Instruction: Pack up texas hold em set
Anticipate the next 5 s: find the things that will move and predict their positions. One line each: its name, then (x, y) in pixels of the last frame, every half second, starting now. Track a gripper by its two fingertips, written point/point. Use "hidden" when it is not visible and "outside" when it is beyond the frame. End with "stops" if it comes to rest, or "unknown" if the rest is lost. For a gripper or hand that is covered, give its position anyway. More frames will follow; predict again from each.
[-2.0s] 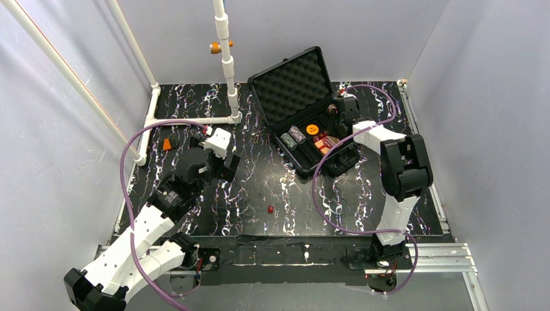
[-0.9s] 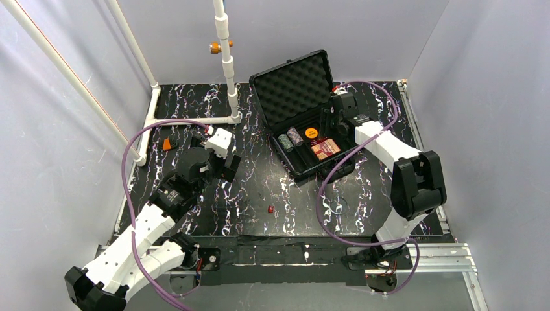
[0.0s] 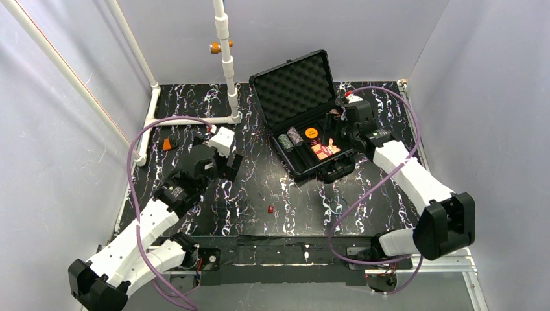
robot's left gripper: (211, 148)/(235, 160) (213, 153)/(238, 160) (208, 168)/(233, 168) (233, 185)/(252, 189) (254, 202)/(267, 208) (266, 205)/(276, 209) (271, 209)/(274, 210) (270, 208)/(272, 210) (271, 204)/(273, 205) (281, 186)/(284, 188) (294, 168)/(297, 169)
robot's right gripper: (321, 139)/(342, 141) (324, 147)/(347, 150) (320, 159)/(343, 163) (319, 162)/(341, 166) (318, 163)/(340, 167) (317, 165)/(338, 169) (316, 166)/(338, 170) (317, 164)/(339, 168) (318, 164)/(340, 168) (324, 157)/(347, 161) (335, 148)/(359, 155)

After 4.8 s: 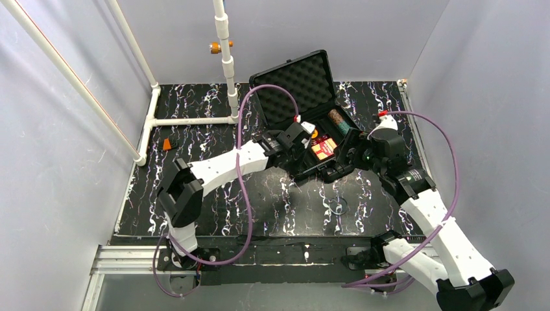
robot's left gripper: (295, 166)/(298, 167) (306, 147)/(309, 148) (311, 143)/(313, 144) (310, 141)/(312, 143) (309, 140)/(311, 142) (306, 136)/(313, 142) (305, 133)/(317, 144) (299, 125)/(316, 138) (241, 136)/(264, 151) (202, 142)/(229, 153) (199, 139)/(227, 150)
robot's right gripper: (335, 148)/(359, 155) (339, 151)/(362, 158) (339, 152)/(363, 160) (339, 153)/(363, 160) (338, 155)/(361, 161) (336, 155)/(360, 162) (336, 155)/(360, 162) (335, 154)/(359, 162) (325, 157)/(346, 167) (313, 168)/(335, 181) (301, 171)/(322, 185)

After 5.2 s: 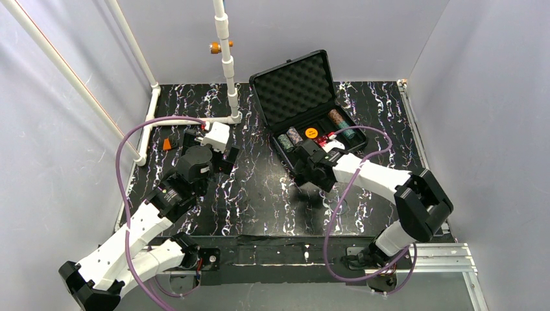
black poker case: (305, 119) (305, 119) (305, 118) (302, 117) (301, 124) (300, 130) stops
robot's right gripper: (300, 171)/(321, 185) (301, 167)/(315, 177) (305, 171)/(308, 173) (311, 173)/(315, 176) (320, 183)/(325, 185) (316, 182)/(341, 187) (331, 192)/(356, 199) (328, 201)/(352, 208) (329, 204)/(351, 209) stops

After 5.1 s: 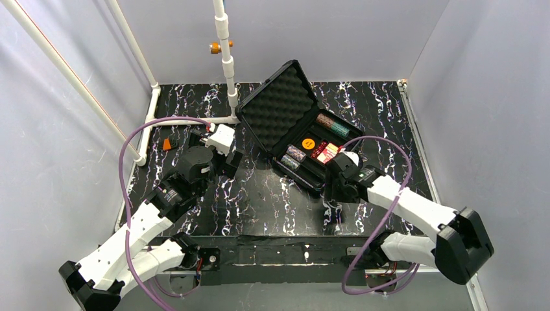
robot's left gripper: (207, 141)/(233, 153) (207, 141)/(233, 154) (208, 141)/(234, 154) (208, 141)/(233, 155) (208, 142)/(233, 155) (208, 142)/(233, 155) (208, 142)/(233, 155) (208, 142)/(233, 155) (208, 142)/(234, 155) (212, 145)/(236, 158) (198, 140)/(223, 143)
robot's right gripper: (328, 198)/(346, 199) (324, 184)/(342, 184) (307, 152)/(325, 151) (313, 139)/(331, 140) (318, 143)/(335, 143) (322, 151)/(339, 152) (325, 152)/(341, 153) (323, 152)/(342, 154) (323, 148)/(346, 150) (336, 153)/(360, 156) (351, 154)/(375, 161)

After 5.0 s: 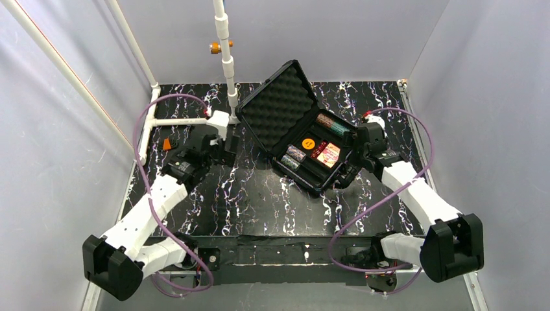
black poker case: (300, 130) (300, 130) (300, 130) (300, 130) (301, 130) (303, 129) (308, 130) (314, 137) (318, 146) stops
robot's left gripper: (205, 143)/(230, 151) (198, 141)/(218, 137) (195, 128)/(211, 121) (202, 120)/(215, 114) (222, 114)/(232, 109) (237, 122)/(248, 118) (242, 120)/(253, 117) (252, 119)/(263, 117) (262, 121)/(273, 121) (273, 131)/(285, 134) (280, 126)/(291, 130)
robot's right gripper: (343, 154)/(368, 160) (352, 160)/(375, 169) (356, 161)/(378, 170) (360, 162)/(382, 173) (361, 165)/(381, 176) (361, 165)/(381, 176) (361, 165)/(381, 176) (366, 150)/(387, 162) (382, 113)/(406, 129) (371, 120)/(394, 135) (372, 143)/(392, 157)

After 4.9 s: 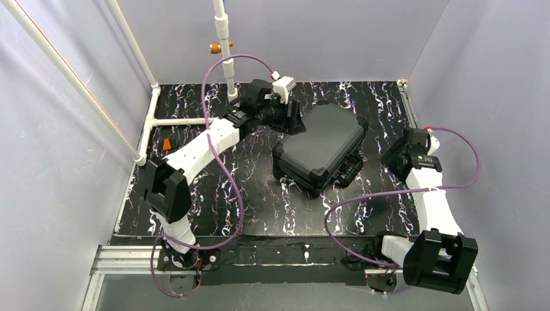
robot's left gripper: (294, 123)/(304, 129) (313, 142)/(321, 147) (318, 148)/(321, 150) (319, 161)/(319, 161) stops
robot's right gripper: (382, 161)/(397, 174) (371, 180)/(382, 192) (367, 183)/(372, 188) (365, 178)/(368, 181) (360, 173)/(363, 176) (357, 170)/(359, 172) (355, 165)/(357, 167) (347, 163)/(349, 165) (347, 162)/(350, 163) (347, 154)/(349, 156) (339, 141)/(341, 142)

